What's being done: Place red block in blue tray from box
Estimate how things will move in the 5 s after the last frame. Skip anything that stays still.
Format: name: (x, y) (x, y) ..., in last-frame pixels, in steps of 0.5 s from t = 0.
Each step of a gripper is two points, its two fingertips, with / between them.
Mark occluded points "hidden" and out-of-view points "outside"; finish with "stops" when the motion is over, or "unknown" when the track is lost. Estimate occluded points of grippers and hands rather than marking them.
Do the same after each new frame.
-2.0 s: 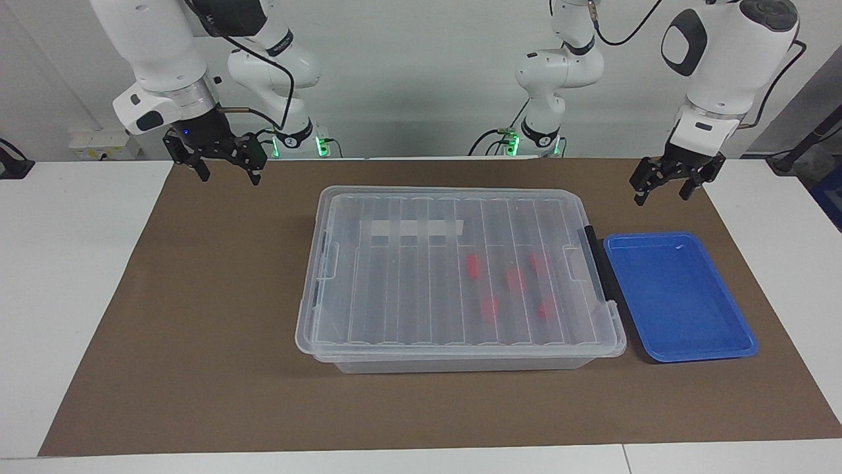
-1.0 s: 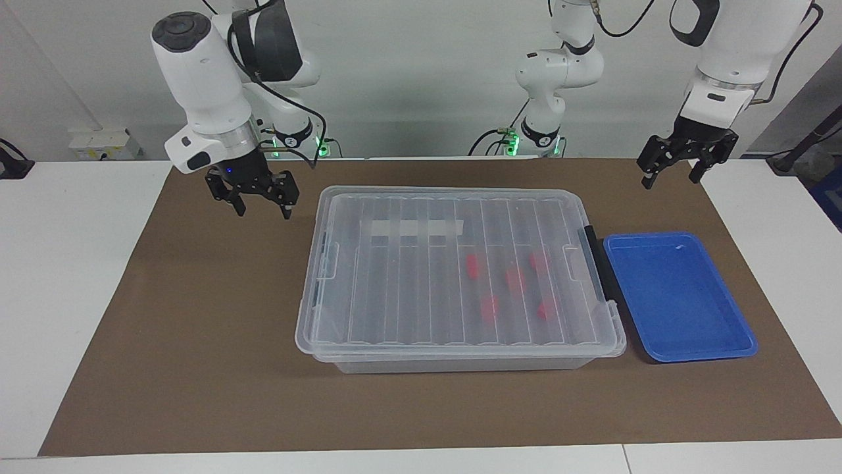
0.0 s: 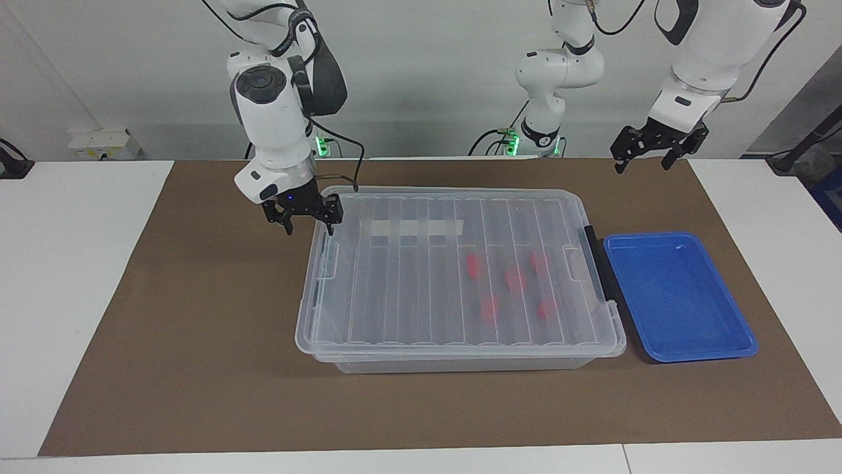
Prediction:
clear plastic lid: (454, 267) (453, 267) (432, 267) (394, 267) (361, 266) (347, 265) stops
robot's left gripper: (619, 170)/(662, 166) (606, 149)/(648, 145) (609, 143)/(651, 139) (609, 141)/(652, 138) (600, 155)/(643, 149) (529, 221)/(568, 214) (532, 239)/(565, 226) (534, 248)/(564, 232) (530, 259)/(559, 246) (501, 273)/(532, 263) (494, 280)/(525, 271)
robot's right gripper: (292, 232)/(329, 233) (290, 233)/(326, 234) (264, 239)/(302, 237) (226, 242)/(265, 235) (197, 245)/(238, 232) (184, 245)/(226, 231) (183, 245)/(224, 230) (195, 225)/(239, 218) (231, 211)/(275, 212) (227, 184)/(273, 190) (217, 173)/(263, 181)

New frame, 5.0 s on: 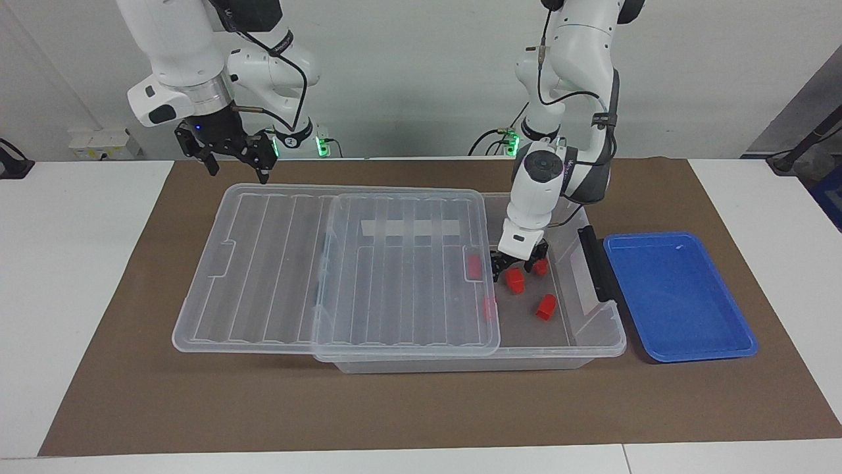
clear plastic lid: (345, 265) (345, 265) (345, 265) (345, 265) (345, 265) (345, 265) (345, 265) (345, 265) (345, 265) (369, 265) (406, 266)
red block: (514, 280) (513, 282) (514, 280) (534, 257) (588, 205) (655, 165) (705, 173) (693, 219) (676, 259) (664, 281) (660, 285)
robot's left gripper: (494, 280)/(525, 271) (495, 283)/(521, 276) (501, 284)/(513, 280) (518, 263)/(530, 259) (584, 198)/(599, 194) (627, 162)/(643, 159) (689, 166)/(706, 164) (678, 217)/(693, 216) (664, 257)/(677, 256) (653, 283)/(665, 282) (644, 286)/(666, 283)
robot's right gripper: (217, 173)/(263, 181) (208, 175)/(254, 182) (206, 176)/(253, 182) (206, 175)/(252, 183) (206, 175)/(253, 183) (203, 182)/(249, 190) (192, 213)/(212, 218) (179, 239)/(180, 239) (189, 265)/(189, 265) (222, 265)/(222, 265) (262, 255)/(262, 255)

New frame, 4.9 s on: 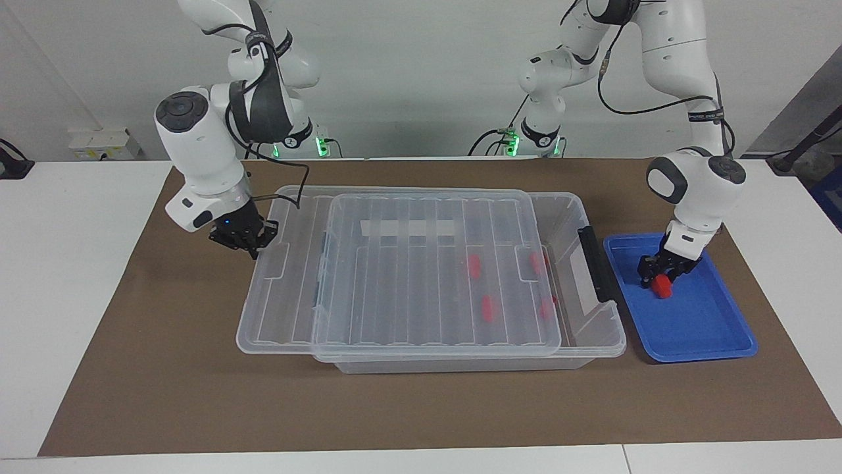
clear plastic lid: (401, 266) (428, 266) (441, 266) (450, 266) (455, 266) stops
robot's left gripper: (645, 286)/(666, 283) (647, 276)/(675, 272) (674, 206)/(708, 204) (621, 167)/(666, 167) (614, 177)/(658, 176) stops
robot's right gripper: (257, 256)/(257, 256) (288, 250)/(289, 250) (297, 247)/(297, 247) (306, 245)/(306, 245) (309, 244)/(309, 244) (314, 243)/(315, 243) (305, 243)/(305, 243) (257, 237)/(257, 237) (224, 210)/(253, 212) (234, 192)/(280, 198) (218, 192)/(264, 199)

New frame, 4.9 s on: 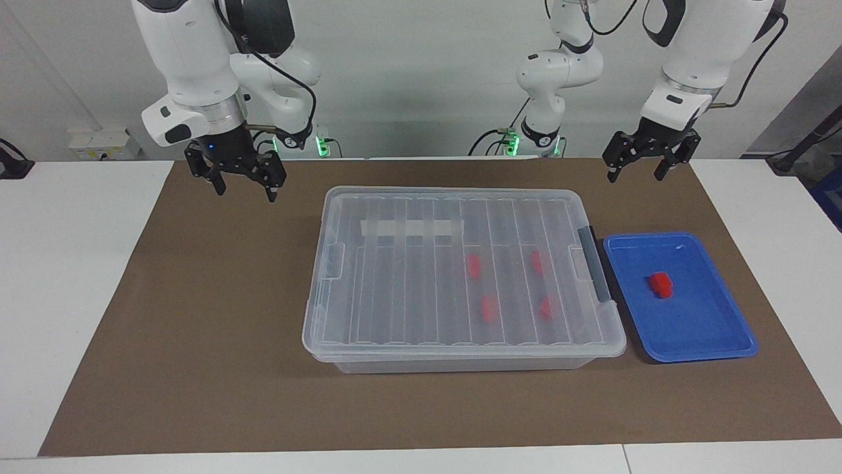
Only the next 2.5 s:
robot's right gripper: (224, 192)/(271, 199) (201, 187)/(248, 194) (195, 173)/(241, 181) stops

